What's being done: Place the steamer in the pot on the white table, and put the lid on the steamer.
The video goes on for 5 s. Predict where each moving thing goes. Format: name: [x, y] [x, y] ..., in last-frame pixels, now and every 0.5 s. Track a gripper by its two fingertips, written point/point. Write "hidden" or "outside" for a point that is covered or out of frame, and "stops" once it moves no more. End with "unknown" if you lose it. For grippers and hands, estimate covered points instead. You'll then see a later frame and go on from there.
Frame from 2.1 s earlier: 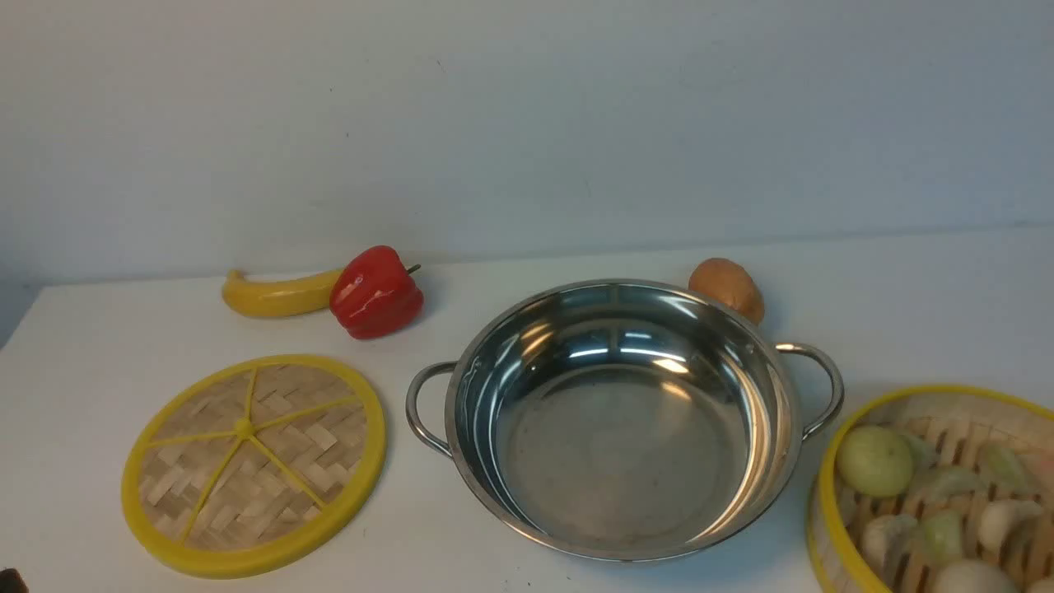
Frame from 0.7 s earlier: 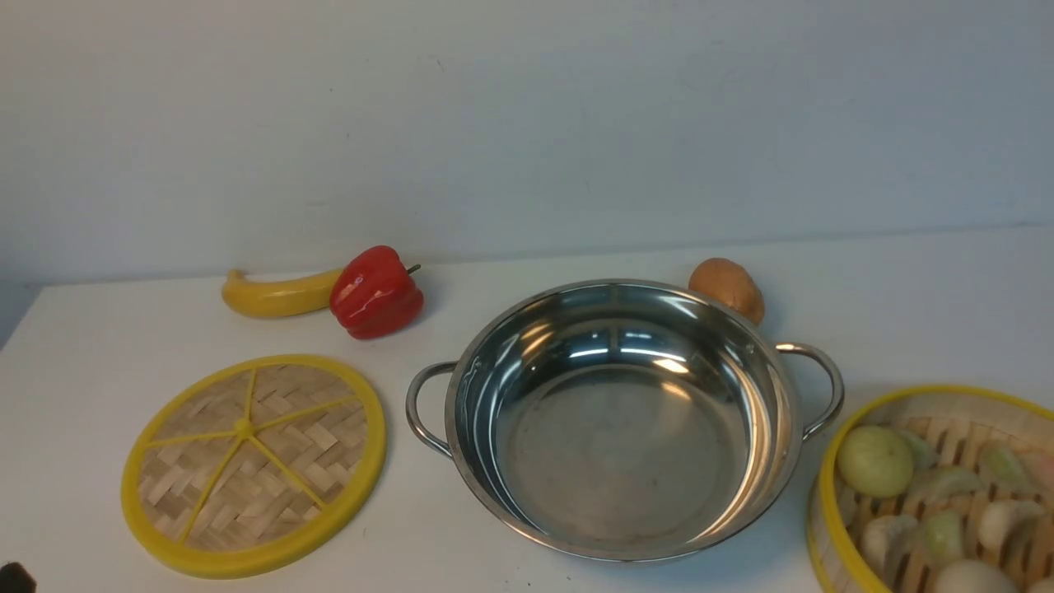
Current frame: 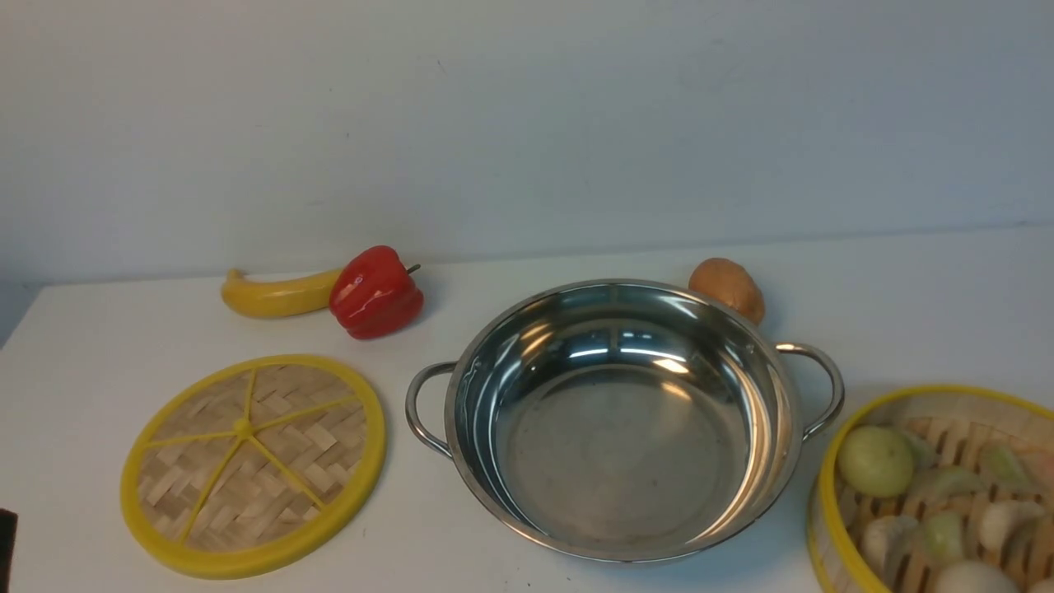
yellow-rimmed bamboo steamer with food: [959, 514] [959, 514] [959, 514] [959, 514] [959, 513] [960, 511] [976, 515] [1019, 484] [1005, 349] [897, 254] [789, 296]
robot's left gripper: outside outside [78, 563]/[124, 545] [133, 527]/[174, 514] [136, 519]/[176, 509] [138, 510]/[178, 500] [138, 509]/[178, 499] [138, 508]/[178, 500] [139, 509]/[179, 500] [161, 515]/[199, 507] [163, 515]/[201, 507]
robot's right gripper: outside outside outside outside outside outside outside outside outside [930, 244]/[938, 245] [703, 314]/[710, 313]

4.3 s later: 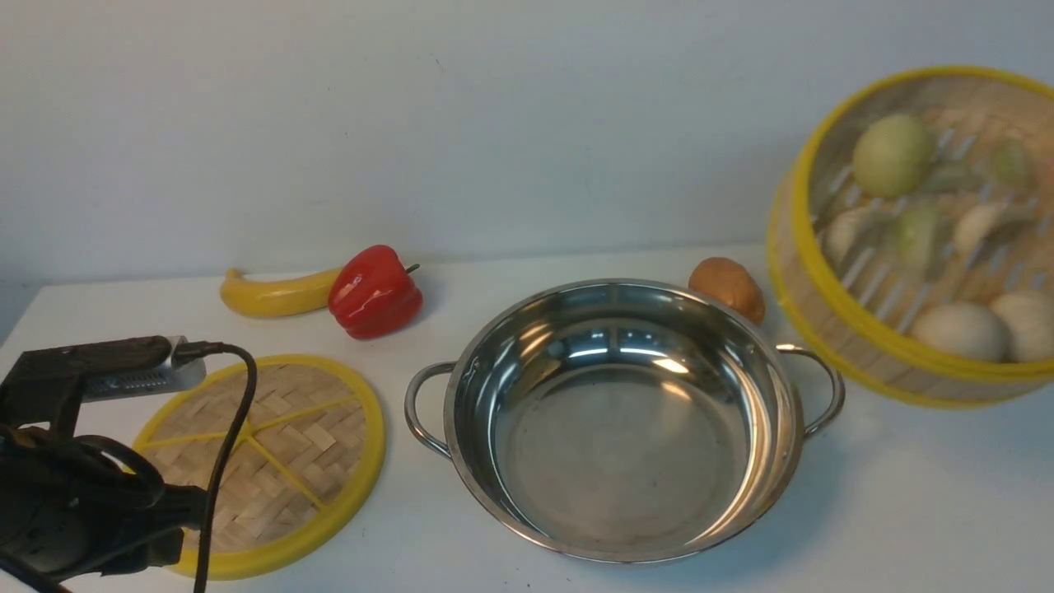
yellow-rimmed bamboo steamer with food: [940, 237] [832, 279] [724, 322] [616, 364] [621, 385] [627, 407] [627, 418] stops
robot's left gripper: [158, 515]/[197, 507] [162, 515]/[201, 506] [163, 515]/[201, 506] [163, 515]/[201, 506] [163, 514]/[201, 506] [163, 514]/[201, 505] [163, 513]/[202, 505] [163, 512]/[202, 505] [164, 455]/[202, 447] [216, 370]/[248, 362] [250, 397]/[279, 390]
robot's right gripper: outside [720, 277]/[727, 276] [724, 312]/[731, 311] [732, 335]/[739, 334] [746, 358]/[753, 357] [743, 380]/[749, 378] [738, 391]/[746, 390] [713, 395]/[755, 387] [691, 250]/[738, 241] outside outside

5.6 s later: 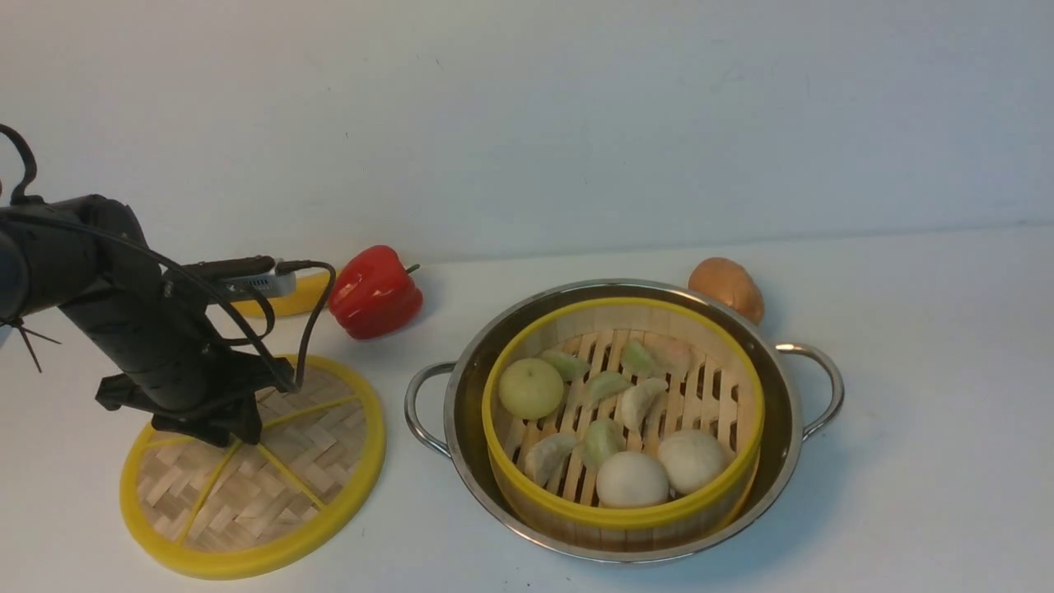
yellow-rimmed woven bamboo lid: [254, 464] [245, 456] [230, 406] [449, 330] [581, 317] [640, 333] [629, 320] [603, 374] [606, 384] [609, 394] [615, 402]
robot's left gripper: [249, 412]/[274, 406] [254, 410]/[270, 406] [178, 332]/[197, 331] [459, 217]/[477, 219] [624, 270]/[642, 274] [644, 260]/[662, 262] [621, 262]/[641, 265] [615, 314]/[633, 318] [614, 339]/[632, 344] [624, 323]/[641, 328] [635, 342]/[652, 349]

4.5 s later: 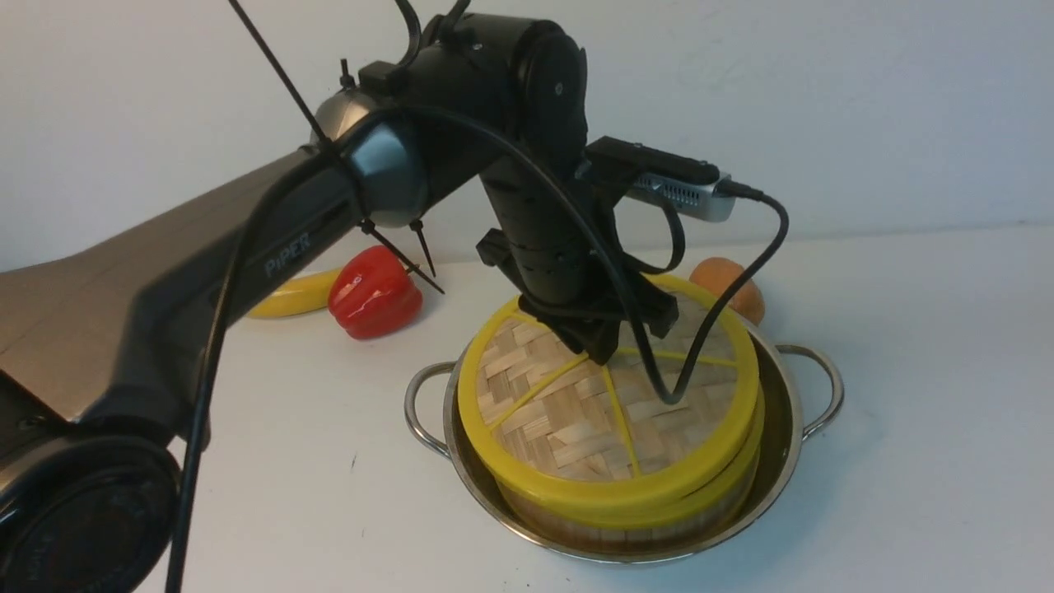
robot's left gripper: [624, 323]/[641, 328] [635, 342]/[652, 349] [641, 346]/[658, 353] [646, 337]/[662, 344] [641, 340]/[657, 347] [639, 339]/[658, 348] [623, 147]/[683, 171] outside [2, 402]/[2, 402] [66, 520]/[70, 522] [57, 516]/[66, 519]

